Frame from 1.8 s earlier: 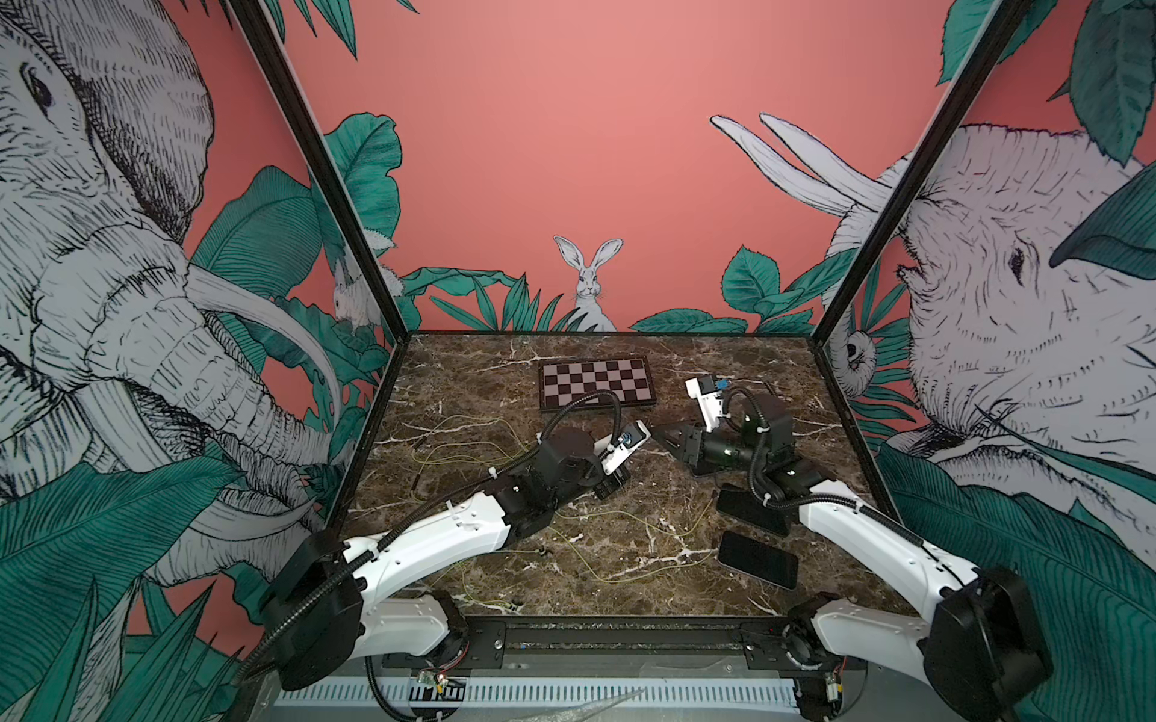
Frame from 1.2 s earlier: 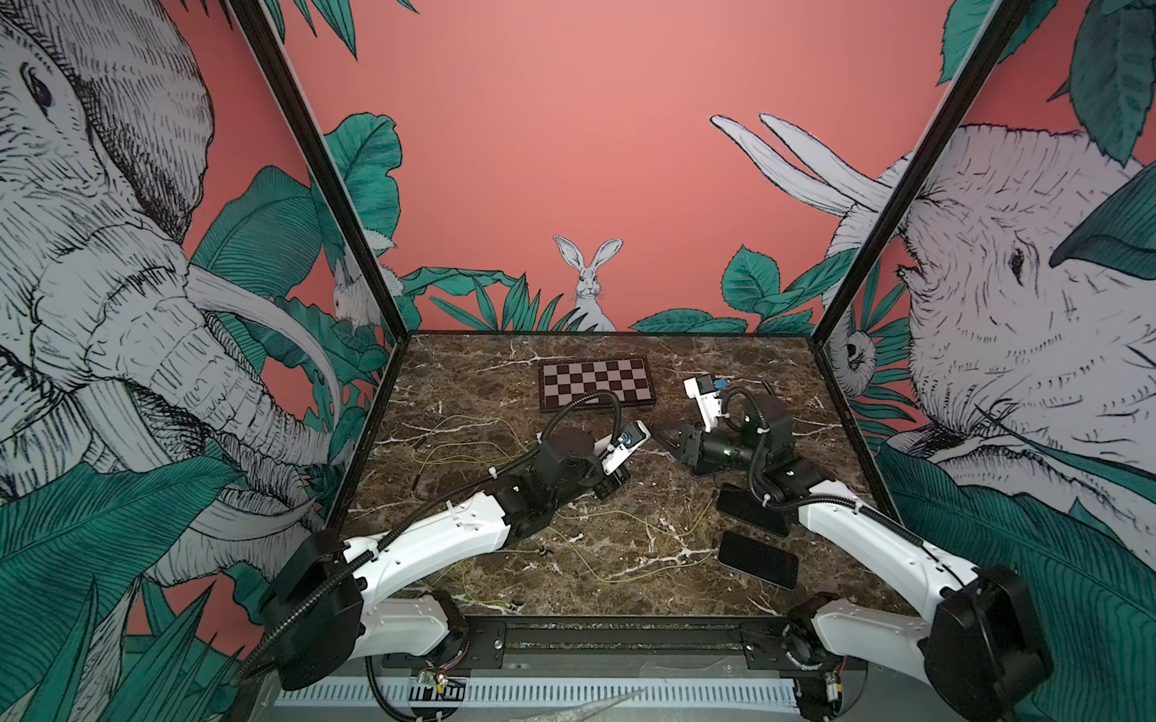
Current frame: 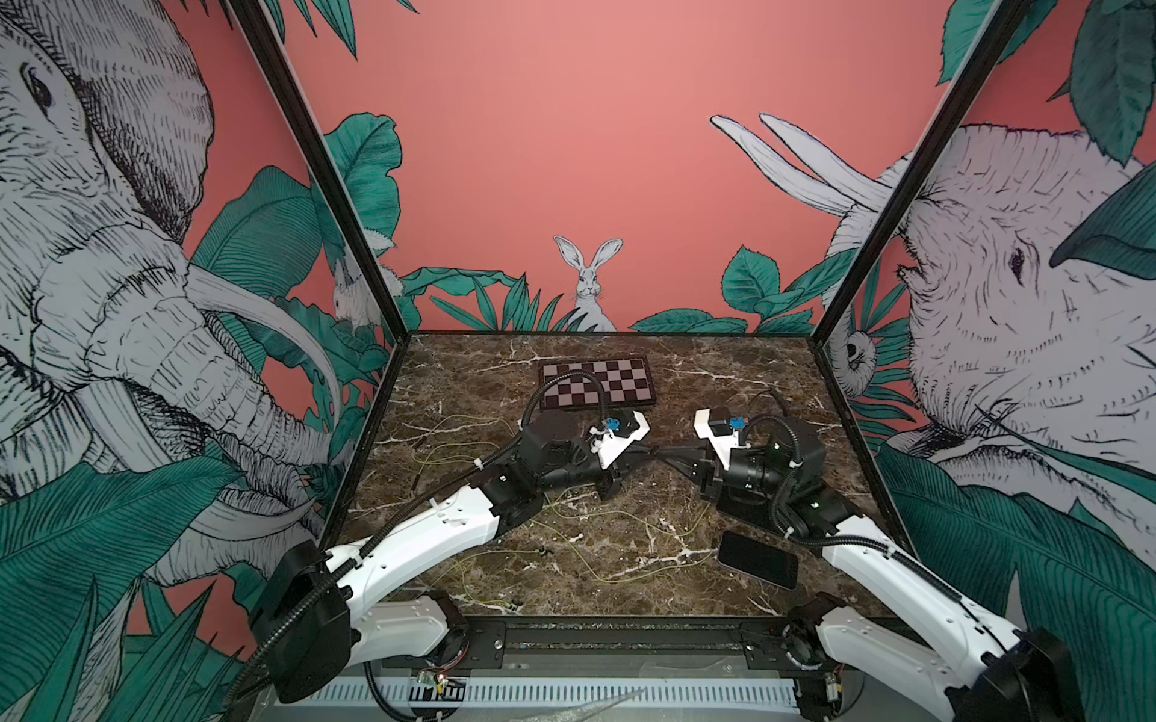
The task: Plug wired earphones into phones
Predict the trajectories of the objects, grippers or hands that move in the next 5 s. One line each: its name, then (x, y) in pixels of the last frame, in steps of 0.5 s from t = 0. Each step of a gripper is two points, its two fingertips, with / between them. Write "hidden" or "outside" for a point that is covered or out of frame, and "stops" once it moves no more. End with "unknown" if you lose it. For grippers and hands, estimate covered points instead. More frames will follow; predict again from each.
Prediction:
black smartphone: (721, 458) (721, 458) (721, 458) (721, 458) (721, 458) (721, 458) (721, 458) (721, 458) (715, 456) (703, 452) (694, 455)
left gripper: (652, 449)/(650, 455) (656, 449)/(654, 453) (630, 456)/(628, 460) (605, 463)/(603, 467) (596, 465)/(594, 468) (598, 463)/(597, 466) (601, 461)/(599, 464) (601, 460)/(600, 464) (604, 457)/(602, 461) (613, 452)/(612, 456) (630, 450)/(628, 453)
right gripper: (650, 449)/(650, 453) (656, 451)/(656, 460) (685, 455)/(686, 471) (714, 459)/(716, 481) (724, 458)/(727, 483) (721, 453)/(725, 479) (718, 449)/(723, 475) (716, 448)/(722, 474) (712, 445)/(715, 469) (705, 441)/(703, 465) (697, 443)/(694, 468)

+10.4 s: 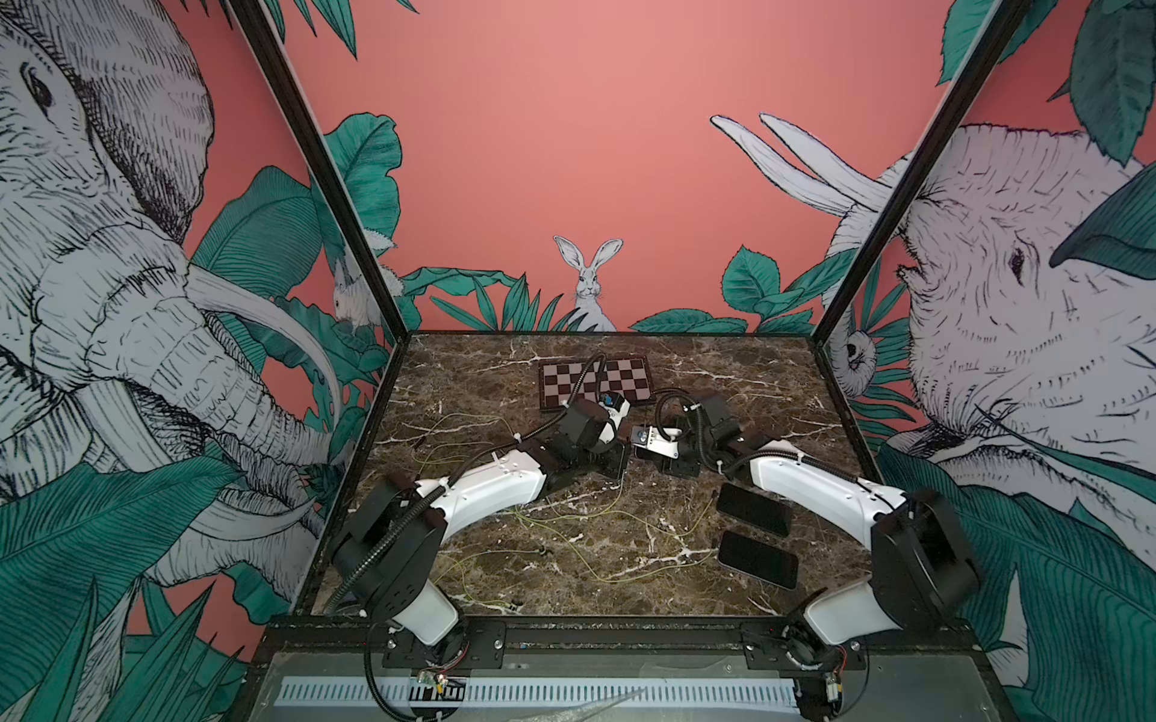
left gripper: (634, 448)/(632, 451) (634, 451)/(632, 455) (635, 454)/(634, 458) (636, 459)/(634, 463) (634, 460)/(633, 464) (622, 459)/(620, 463) (612, 458)/(610, 462) (623, 448)/(621, 452) stops
right gripper: (674, 444)/(670, 473) (674, 446)/(670, 475) (675, 449)/(672, 478) (677, 454)/(673, 483) (677, 455)/(674, 484) (679, 458)/(677, 486) (681, 458)/(679, 489) (664, 445)/(672, 467) (645, 427)/(648, 446) (632, 416)/(632, 432) (627, 427)/(630, 437)

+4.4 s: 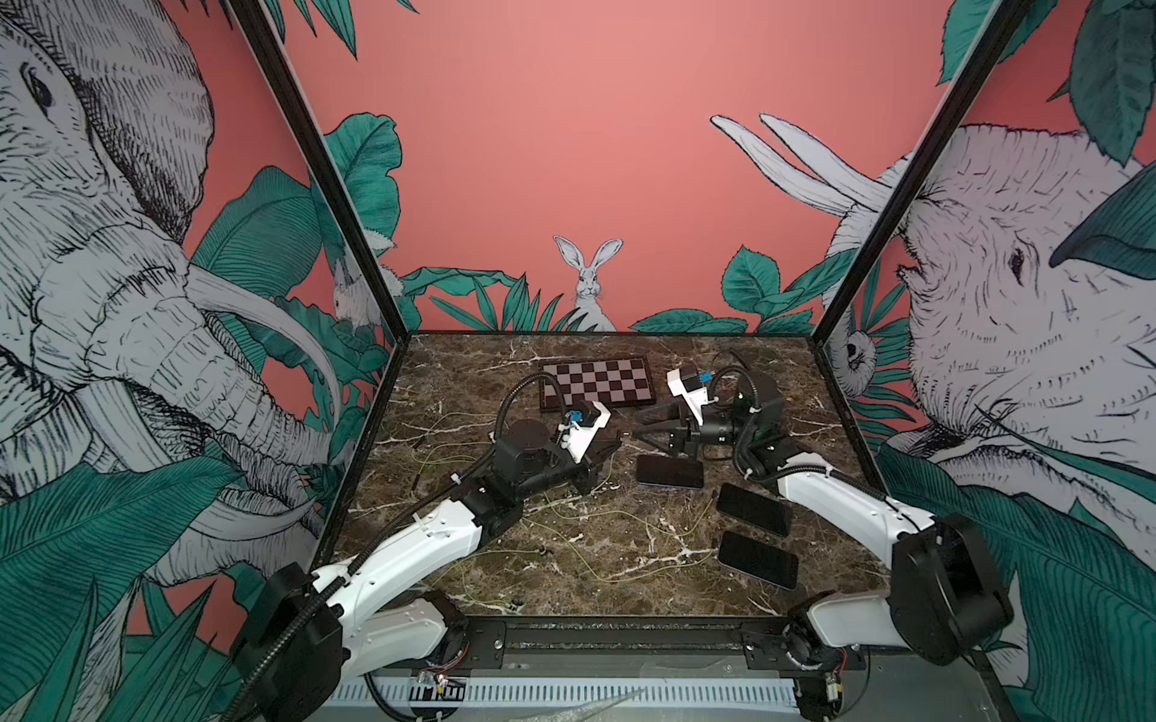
left gripper: (621, 440)/(621, 444) (623, 440)/(623, 444) (625, 443)/(625, 446) (629, 444)/(629, 448) (624, 441)/(623, 444) (612, 437)/(611, 441) (601, 435)/(599, 439) (594, 437)/(592, 440) stops
right gripper: (632, 415)/(632, 431) (628, 425)/(630, 436) (625, 434)/(629, 441) (626, 439)/(629, 445) (638, 442)/(640, 452) (661, 448)/(665, 466) (679, 453)/(683, 479) (684, 457)/(686, 491) stops

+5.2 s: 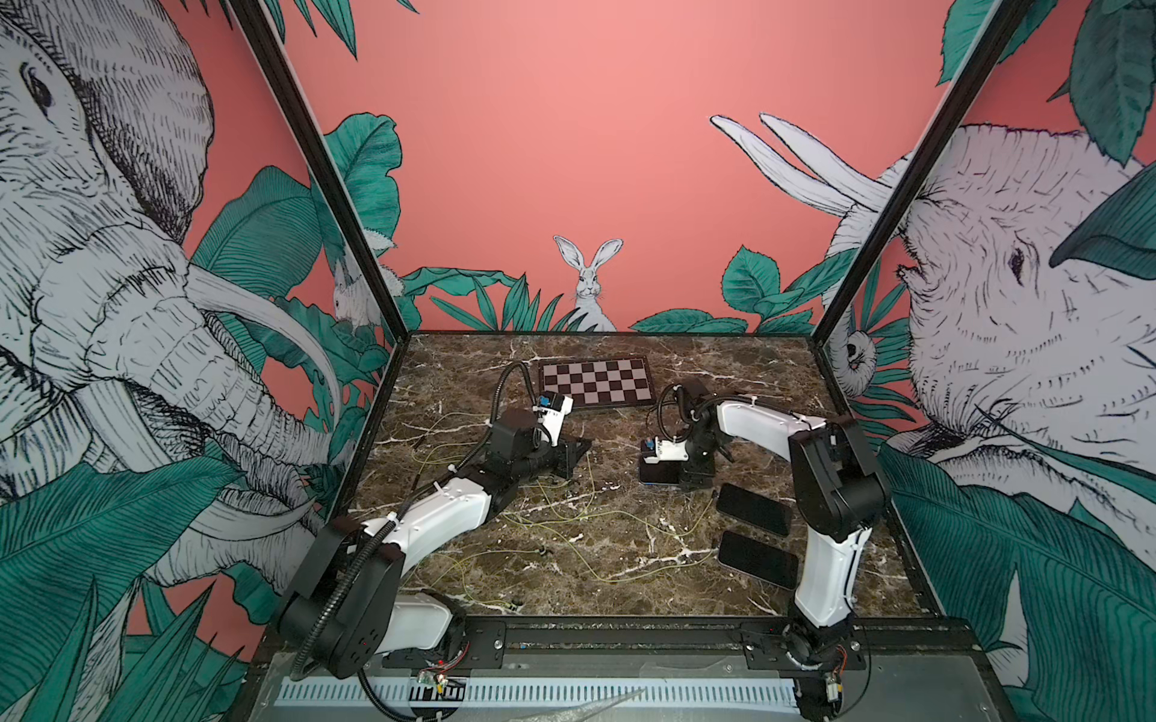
left gripper: (592, 439)/(591, 442) (594, 440)/(592, 444) (594, 440)/(592, 444) (597, 443)/(595, 447) (616, 452)/(615, 456) (628, 446)/(628, 450) stops

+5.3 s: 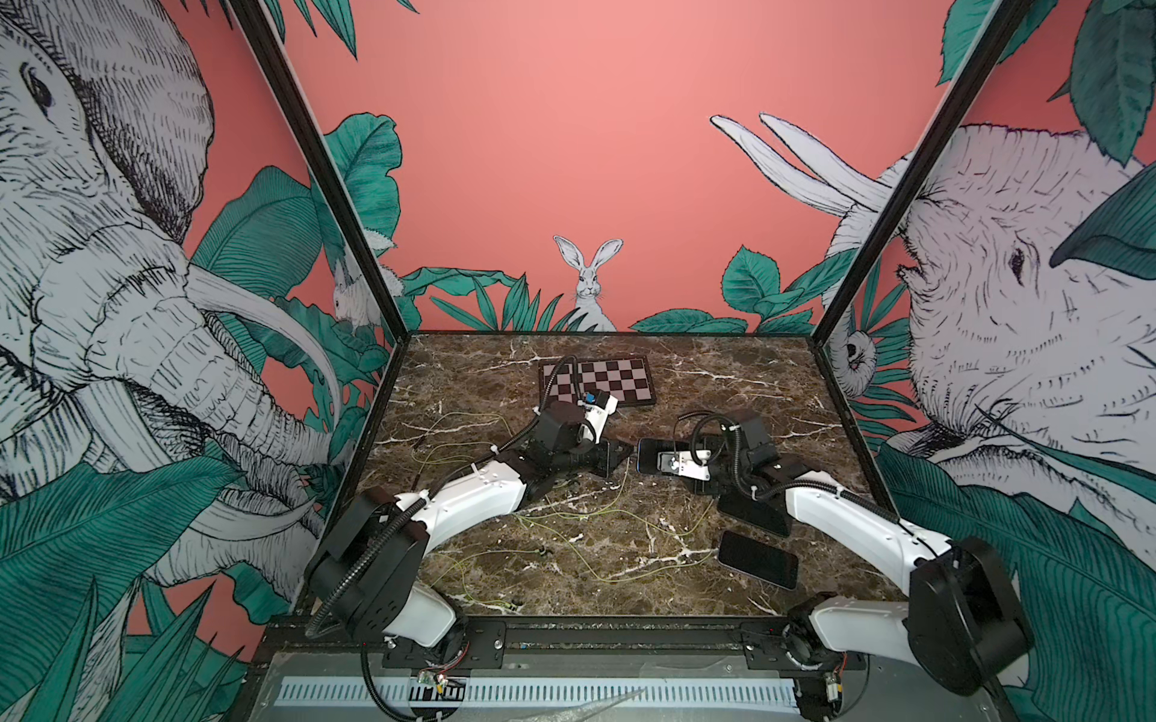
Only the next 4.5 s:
left gripper: (632, 448)/(632, 451) (632, 448)/(632, 451) (632, 448)/(632, 451) (632, 449)/(632, 453) (633, 454)/(633, 457) (634, 457)/(634, 460) (635, 456)/(635, 460) (638, 455)/(638, 459) (636, 451)/(633, 461) (605, 434)/(594, 449)

